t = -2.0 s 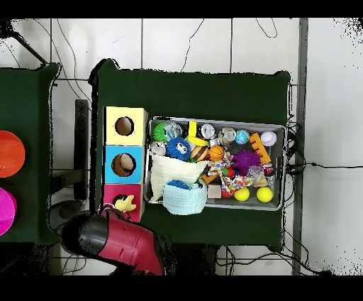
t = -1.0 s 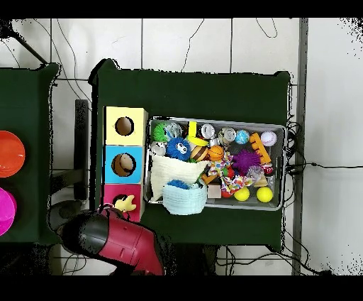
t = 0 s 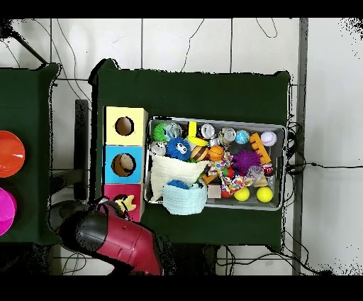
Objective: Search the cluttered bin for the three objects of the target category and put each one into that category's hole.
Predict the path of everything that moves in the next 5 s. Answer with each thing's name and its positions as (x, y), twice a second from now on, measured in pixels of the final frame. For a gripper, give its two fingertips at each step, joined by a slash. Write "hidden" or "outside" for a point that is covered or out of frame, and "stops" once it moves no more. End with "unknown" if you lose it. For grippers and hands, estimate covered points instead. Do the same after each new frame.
gripper: (122, 206)/(122, 206) (122, 204)/(122, 204) (122, 203)/(122, 203) (121, 206)/(121, 206) (121, 208)/(121, 208) (122, 205)/(122, 205) (124, 202)/(124, 202) (125, 203)/(125, 203) (123, 208)/(123, 208) (123, 216)/(123, 216) (124, 214)/(124, 214)

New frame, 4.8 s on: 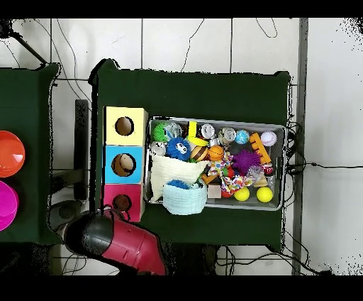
gripper: (124, 216)/(124, 216) (128, 212)/(128, 212) (151, 207)/(151, 207) (162, 210)/(162, 210) (164, 212)/(164, 212) (179, 208)/(179, 208) (195, 200)/(195, 200) (202, 182)/(202, 182) (196, 171)/(196, 171) (201, 168)/(202, 168) (208, 167)/(219, 168)

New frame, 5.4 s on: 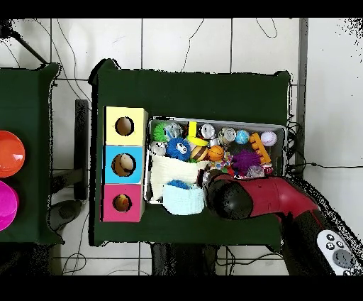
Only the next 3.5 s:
gripper: (206, 171)/(217, 172) (205, 171)/(216, 172) (211, 174)/(222, 175) (222, 177)/(233, 177) (228, 172)/(239, 172) (230, 163)/(241, 162) (232, 156)/(243, 154) (236, 151)/(247, 149)

